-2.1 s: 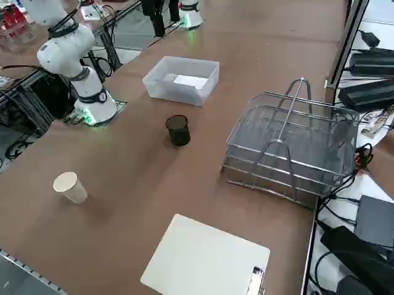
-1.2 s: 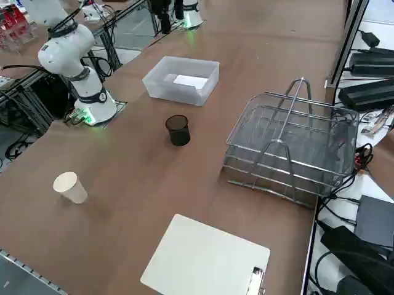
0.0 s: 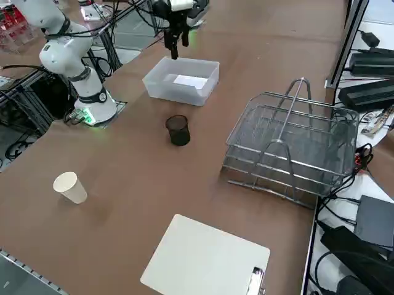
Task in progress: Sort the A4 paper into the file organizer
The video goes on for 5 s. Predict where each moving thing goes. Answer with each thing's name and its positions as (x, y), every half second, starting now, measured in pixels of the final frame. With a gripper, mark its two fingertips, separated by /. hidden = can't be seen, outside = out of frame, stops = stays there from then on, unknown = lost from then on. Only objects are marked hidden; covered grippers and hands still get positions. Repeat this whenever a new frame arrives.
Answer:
gripper: (174, 59)/(185, 46) (172, 67)/(181, 57) (173, 76)/(181, 66) (171, 83)/(179, 73) (171, 84)/(178, 75) (172, 87)/(179, 79) (172, 88)/(178, 81) (173, 88)/(178, 82) (173, 88)/(177, 83) (175, 86)/(176, 85) (178, 81)/(178, 81)

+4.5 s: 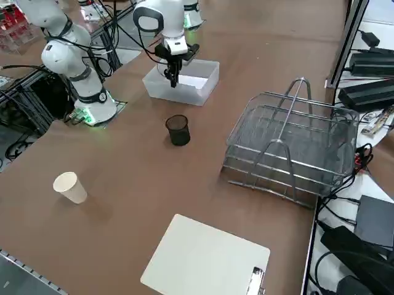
white A4 paper sheet: (183, 83) (185, 80) (186, 77) (202, 66) (219, 54) (232, 49) (244, 45) (257, 42) (262, 53) (268, 65) (271, 70)
gripper: (175, 86)/(176, 85) (178, 81)/(178, 81) (186, 64)/(186, 64) (195, 46)/(195, 46) (206, 29)/(206, 28) (219, 7)/(219, 7) outside outside (257, 3)/(258, 2) (263, 16)/(263, 15) (267, 17)/(267, 16)

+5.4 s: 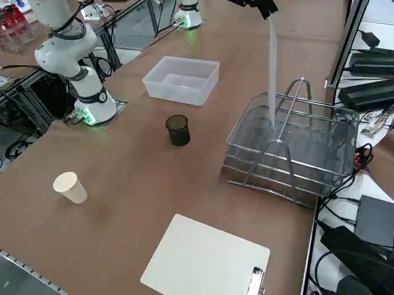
white A4 paper sheet: (273, 69) (276, 75) (280, 80) (277, 89) (267, 101) (257, 112) (253, 115) (250, 117) (250, 119) stops
gripper: (270, 14)/(270, 14) (274, 16)/(274, 16) (279, 23)/(279, 23) (272, 39)/(273, 39) (257, 53)/(258, 53) (245, 60)/(246, 60) (242, 67)/(242, 67) (243, 73)/(243, 72) (244, 79)/(244, 79) stops

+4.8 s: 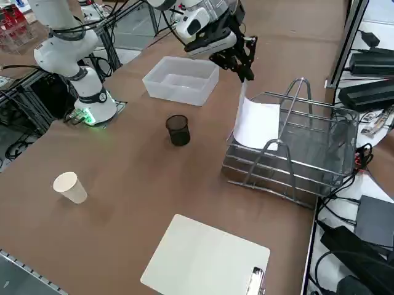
gripper: (247, 80)/(248, 79) (247, 79)/(248, 79) (244, 83)/(244, 83) (244, 87)/(244, 87) (247, 88)/(247, 88) (246, 88)/(246, 88) (239, 96)/(239, 96) (236, 96)/(236, 96) stops

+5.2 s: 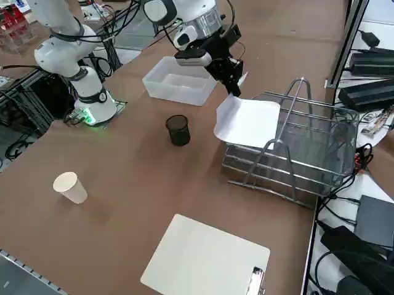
white A4 paper sheet: (244, 120) (246, 121) (248, 123) (254, 124) (269, 126) (276, 126) (280, 125) (282, 126) (282, 128) (283, 130) (284, 131)
gripper: (235, 95)/(235, 95) (231, 101)/(231, 101) (231, 101)/(231, 101) (241, 99)/(241, 99) (249, 97)/(249, 97) (252, 94)/(252, 94) (255, 94)/(256, 94) (256, 94)/(256, 94) (252, 100)/(253, 100) (252, 102)/(252, 102) (254, 104)/(255, 104)

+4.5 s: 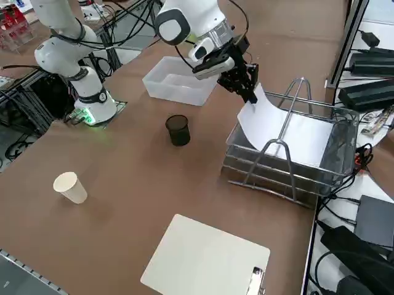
gripper: (252, 102)/(252, 102) (254, 104)/(255, 104) (254, 106)/(254, 106) (252, 107)/(255, 107) (243, 108)/(261, 103) (230, 105)/(256, 98) (215, 94)/(242, 85) (202, 85)/(225, 73) (197, 65)/(213, 51) (193, 55)/(204, 41) (187, 42)/(198, 28)

